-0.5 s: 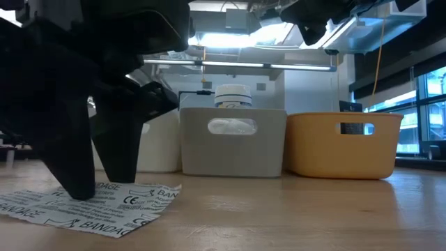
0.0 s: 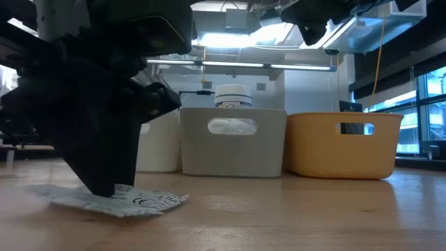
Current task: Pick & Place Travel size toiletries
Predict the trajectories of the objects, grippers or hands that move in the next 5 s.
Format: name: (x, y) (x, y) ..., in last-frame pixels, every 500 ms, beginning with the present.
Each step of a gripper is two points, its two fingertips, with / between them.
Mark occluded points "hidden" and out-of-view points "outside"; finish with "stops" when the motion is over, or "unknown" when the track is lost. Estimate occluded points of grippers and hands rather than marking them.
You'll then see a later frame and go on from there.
white bandage packet: (107, 199) (136, 133) (165, 66) (173, 31) (156, 54) (150, 89) (148, 112) hidden hidden hidden hidden
robot's left gripper: (123, 186)/(108, 188) (114, 187)/(114, 187) (152, 108)/(152, 108) (187, 13)/(187, 13) (166, 45)/(166, 45) (162, 86)/(162, 86) (156, 108)/(156, 108) (159, 122)/(159, 122) (159, 146)/(159, 146) (159, 137)/(157, 136) (186, 55)/(186, 48)
robot's right gripper: (283, 17)/(282, 19) (283, 17)/(282, 19) (320, 21)/(320, 22) (338, 40)/(338, 40) (348, 52)/(347, 52) (353, 60)/(353, 60) (356, 61)/(353, 63) stops

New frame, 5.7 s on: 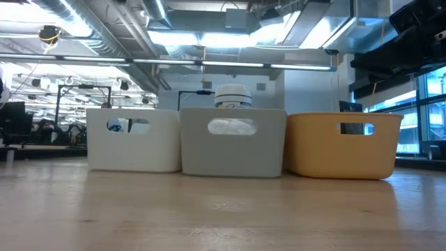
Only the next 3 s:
robot's left gripper: outside (129, 24)/(122, 19) (117, 41)/(109, 37) (112, 23)/(106, 18) (117, 67)/(119, 69) stops

